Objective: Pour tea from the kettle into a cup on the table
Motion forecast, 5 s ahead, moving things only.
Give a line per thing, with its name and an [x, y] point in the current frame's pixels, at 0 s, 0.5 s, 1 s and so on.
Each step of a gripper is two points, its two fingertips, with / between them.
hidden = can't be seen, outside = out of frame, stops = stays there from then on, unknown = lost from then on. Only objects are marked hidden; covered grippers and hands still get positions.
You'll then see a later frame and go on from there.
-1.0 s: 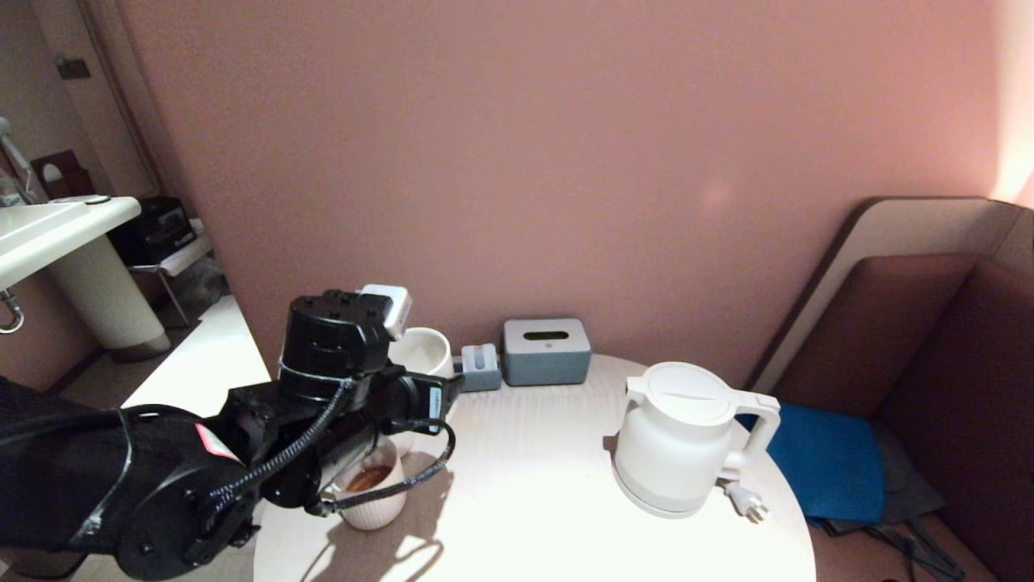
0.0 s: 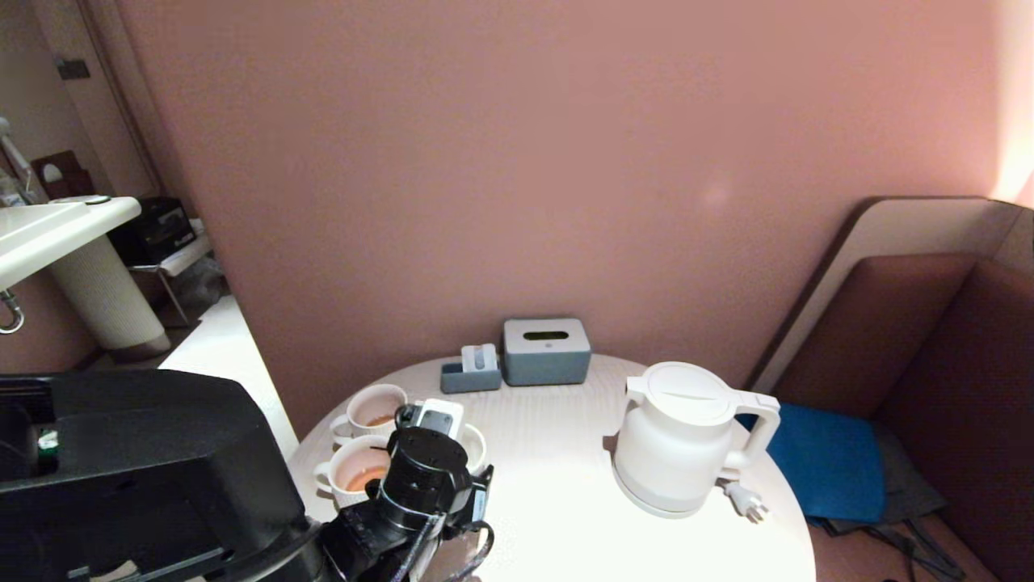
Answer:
white cup: [456, 462] [445, 502] [432, 521] [420, 540] [410, 553] stops
robot's left gripper: [437, 446]/[493, 459] [426, 483]/[481, 498] [416, 520]/[471, 538] [393, 541]/[449, 560] [388, 545]/[444, 565] [391, 542]/[446, 562] [391, 540]/[451, 563] [386, 537]/[456, 561] [357, 552]/[434, 580] [348, 525]/[430, 549] [278, 509]/[367, 528]

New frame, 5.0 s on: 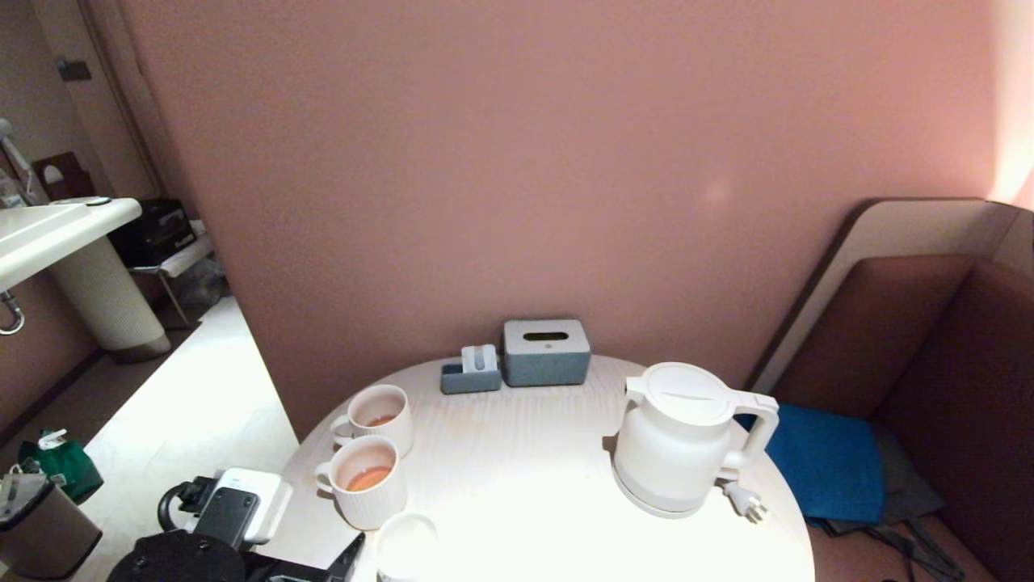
robot's left gripper: [278, 509]/[367, 528] [222, 507]/[236, 510] outside outside outside outside stops

